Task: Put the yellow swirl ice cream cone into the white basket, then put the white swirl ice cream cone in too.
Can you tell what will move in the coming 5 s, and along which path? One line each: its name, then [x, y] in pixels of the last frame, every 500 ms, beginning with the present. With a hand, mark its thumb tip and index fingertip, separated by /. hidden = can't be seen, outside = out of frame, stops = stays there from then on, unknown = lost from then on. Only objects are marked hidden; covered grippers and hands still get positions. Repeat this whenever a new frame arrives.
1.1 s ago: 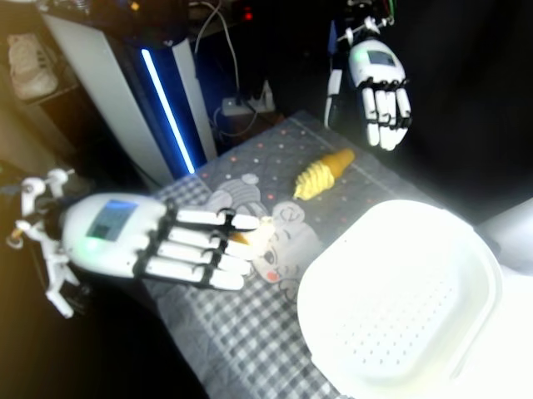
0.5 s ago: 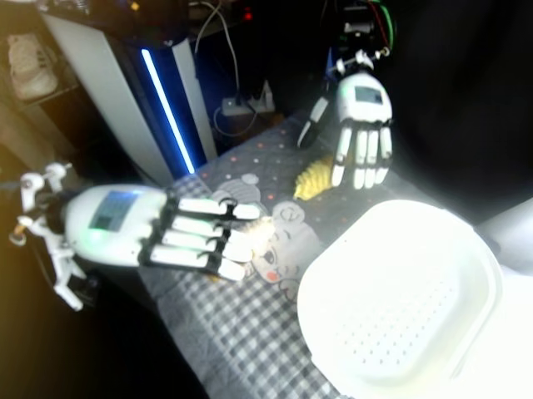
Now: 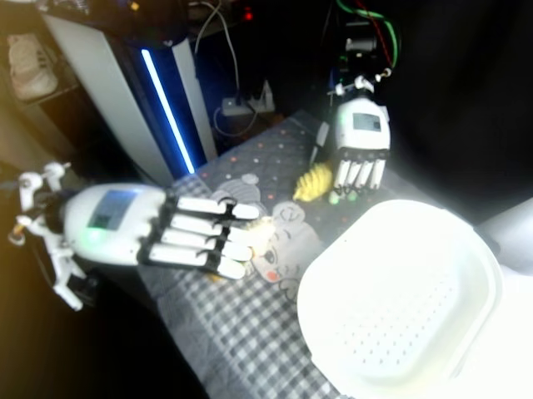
yellow swirl ice cream cone: [324, 176] [347, 160] [409, 204] [391, 227] [388, 242] [395, 246] stops
white swirl ice cream cone: [240, 248] [240, 248] [240, 248] [240, 248] [240, 248] [240, 248] [239, 248] [237, 248] [287, 241] [353, 271] [383, 315]
left robot hand: [212, 219]/[258, 213] [212, 219]/[258, 214] [217, 219]/[262, 214] [221, 218]/[268, 213] [224, 213]/[276, 203] [227, 225]/[282, 221] [223, 232]/[275, 237] [218, 236]/[263, 250] [267, 226]/[316, 250] [339, 248]/[394, 265] [323, 210]/[389, 191]
right robot hand: [312, 165]/[334, 200] [335, 148]/[361, 185] [377, 204]/[436, 224] [365, 202]/[430, 239] [338, 162]/[396, 194] [334, 146]/[384, 165] [331, 149]/[378, 169] [331, 154]/[374, 176] [333, 149]/[381, 169] [332, 143]/[377, 159] [334, 122]/[384, 122]

